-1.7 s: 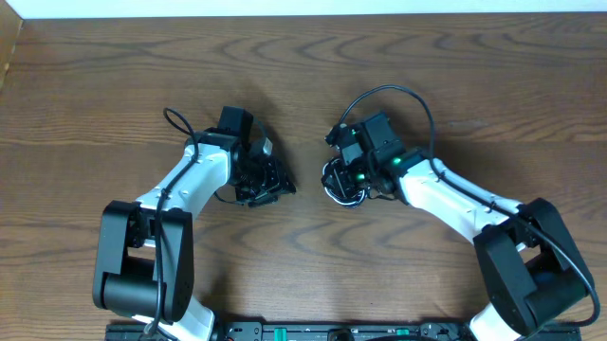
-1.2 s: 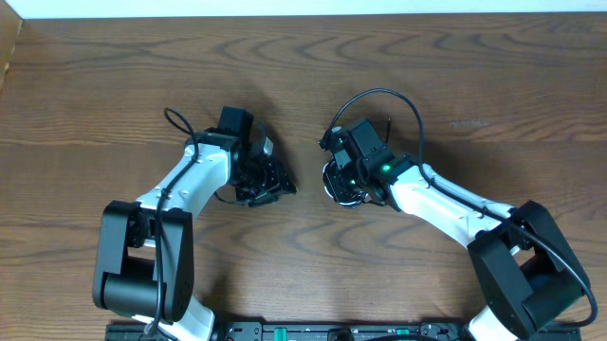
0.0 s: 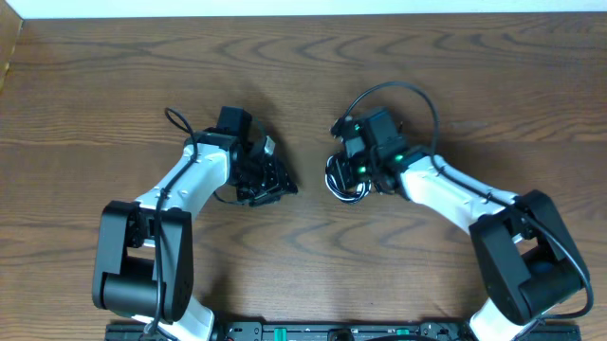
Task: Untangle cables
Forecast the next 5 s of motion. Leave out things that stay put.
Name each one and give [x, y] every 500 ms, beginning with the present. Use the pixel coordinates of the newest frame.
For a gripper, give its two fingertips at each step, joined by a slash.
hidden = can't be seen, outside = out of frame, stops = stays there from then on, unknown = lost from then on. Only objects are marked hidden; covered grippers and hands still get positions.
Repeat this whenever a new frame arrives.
black cable: [354, 173] [351, 178] [348, 175] [325, 183] [325, 183] [326, 182] [326, 182] [326, 182] [325, 181] [328, 175] [330, 170]
white cable: [347, 177] [347, 178] [340, 180] [322, 182] [322, 182] [323, 182] [323, 181] [322, 181] [320, 181] [325, 180] [329, 179]
robot's left gripper: [281, 197]/[296, 190] [284, 189]/[300, 183] [259, 205]/[278, 199] [263, 200]/[280, 194] [280, 205]/[297, 200] [292, 194]/[310, 188] [294, 165]/[312, 160] [297, 160]/[314, 158] [293, 158]/[305, 157] [296, 172]/[308, 171] [290, 189]/[303, 188]
robot's right gripper: [328, 168]/[328, 168] [321, 155]/[340, 156] [296, 180]/[324, 182] [290, 156]/[310, 156] [302, 157]/[317, 159] [306, 157]/[318, 158] [340, 184]/[356, 189] [352, 185]/[372, 186] [340, 182]/[360, 176] [336, 175]/[358, 165] [336, 171]/[360, 159]

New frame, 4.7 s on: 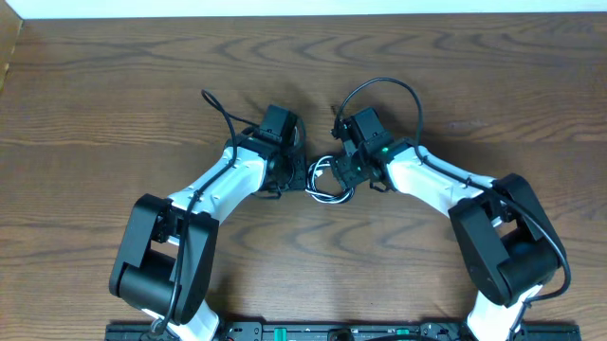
black cable: [331, 171] [329, 170] [333, 165] [339, 161] [345, 157] [347, 155] [341, 157] [341, 160] [344, 164] stops
white cable: [329, 180] [328, 179] [332, 172] [336, 168] [342, 165] [346, 163] [340, 164] [340, 165] [343, 166] [342, 168] [340, 170]
robot's left gripper: [293, 181]/[305, 181] [290, 191]/[304, 188] [287, 192]/[300, 188] [245, 206]/[261, 200] [295, 181]/[309, 174] [317, 173]/[328, 166] [318, 170]/[326, 165] [320, 175]/[322, 174] [326, 169]/[328, 169] [337, 164]/[338, 164] [320, 179]/[321, 179]
robot's right gripper: [335, 172]/[359, 161] [336, 171]/[362, 158] [342, 169]/[369, 156] [353, 162]/[376, 153] [356, 164]/[377, 158] [356, 181]/[369, 179] [348, 173]/[359, 172] [345, 169]/[361, 167] [351, 170]/[370, 162] [357, 156]/[357, 156] [362, 162]/[362, 162]

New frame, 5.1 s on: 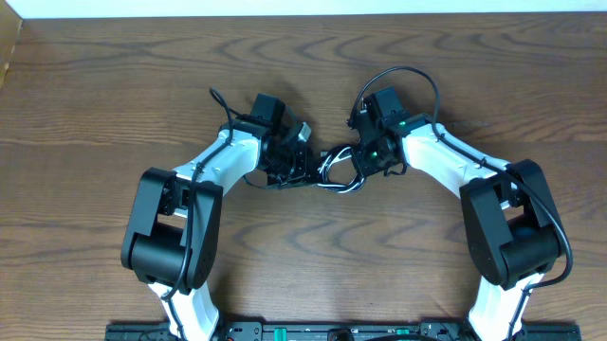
black cable: [340, 165] [333, 168] [337, 164] [346, 159] [352, 156] [358, 153] [361, 153] [355, 155] [357, 155] [355, 157] [350, 163]
white cable: [340, 170] [330, 175] [336, 170] [347, 164] [353, 161] [358, 157] [359, 157] [354, 160] [356, 160] [354, 162] [349, 165]
robot's left gripper: [317, 181]/[318, 181] [299, 190]/[301, 189] [295, 188]/[305, 185] [292, 179]/[304, 175] [306, 152]/[320, 145] [323, 156]/[338, 151] [328, 162]/[338, 159] [321, 156]/[333, 153] [322, 164]/[335, 162] [313, 171]/[326, 170] [304, 175]/[317, 174]
robot's right gripper: [361, 163]/[361, 163] [354, 168]/[354, 168] [356, 167]/[356, 167] [381, 155]/[381, 155] [382, 155]/[382, 155] [381, 155]/[382, 155] [380, 156]/[381, 155] [376, 157]/[377, 157] [376, 157]/[377, 157] [368, 157]/[381, 154] [364, 158]/[383, 152]

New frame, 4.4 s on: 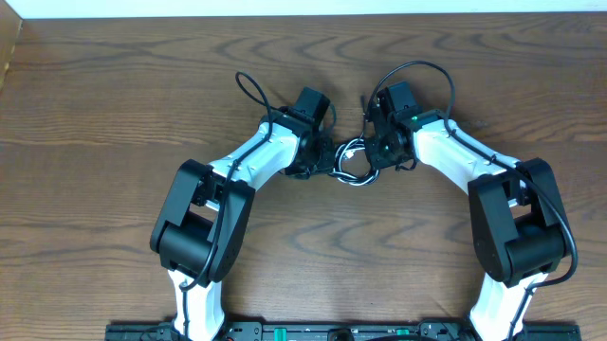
black cable: [357, 155] [351, 162] [345, 168] [341, 174] [341, 179] [341, 180] [341, 180] [341, 180] [341, 179] [341, 170] [343, 156]
robot's left gripper: [316, 170]/[329, 168] [307, 173]/[320, 172] [276, 187]/[292, 188] [250, 189]/[267, 188] [250, 171]/[273, 169] [232, 173]/[257, 169] stops
robot's right gripper: [371, 157]/[380, 155] [364, 158]/[382, 152] [368, 160]/[388, 154] [376, 156]/[393, 152] [366, 148]/[388, 143] [365, 169]/[366, 169] [352, 206]/[356, 206] [336, 215]/[344, 213] [338, 222]/[349, 220] [320, 175]/[329, 175] [309, 142]/[325, 140]

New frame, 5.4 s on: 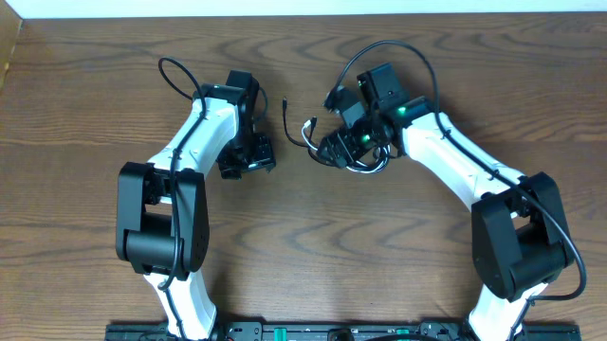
black cable: [344, 150] [344, 150] [344, 148] [344, 145] [339, 136] [334, 132] [333, 132] [329, 133] [329, 137] [331, 142] [333, 149]
white cable: [355, 152] [354, 152] [352, 153] [350, 151] [343, 142] [337, 138] [336, 137] [332, 138] [329, 140] [331, 146] [334, 153]
robot's left gripper: [241, 175]/[269, 169] [239, 176]/[267, 169] [235, 184]/[264, 176] [257, 183]/[284, 177] [301, 165]/[318, 161] [320, 160]/[337, 156] [321, 154]/[343, 154] [329, 153]/[331, 153] [320, 150]/[321, 150] [324, 151]/[325, 151] [327, 163]/[328, 163]
robot's right gripper: [318, 156]/[340, 137] [311, 173]/[324, 148] [319, 162]/[322, 157] [314, 138]/[314, 138] [322, 120]/[322, 120] [316, 104]/[316, 104] [315, 104]/[315, 104] [320, 104]/[320, 104] [340, 115]/[340, 115] [331, 110]/[344, 115] [329, 112]/[340, 117]

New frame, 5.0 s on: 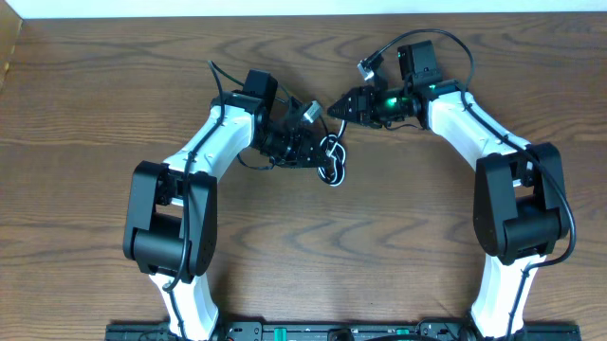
black cable: [333, 149] [337, 157] [340, 164] [340, 162] [340, 150] [336, 144] [341, 159] [342, 159] [343, 155] stops
white cable: [334, 153] [339, 161] [342, 168] [342, 165] [341, 153] [336, 149] [342, 165] [344, 164] [344, 161] stops
robot's left gripper: [327, 163]/[328, 163] [331, 173]/[332, 174] [334, 178]/[335, 178] [334, 176]/[335, 176] [332, 157]/[333, 157] [330, 145]/[331, 145] [326, 145]/[332, 144] [325, 148]/[334, 147] [329, 157]/[340, 156] [333, 156]/[335, 156] [330, 155]/[339, 155]
robot's right gripper: [329, 112]/[340, 117] [324, 117]/[335, 122] [324, 125]/[332, 130] [325, 127]/[325, 127] [336, 114]/[336, 114] [343, 124]/[343, 124] [342, 132]/[342, 132] [332, 129]/[332, 129] [323, 127]/[323, 127] stops

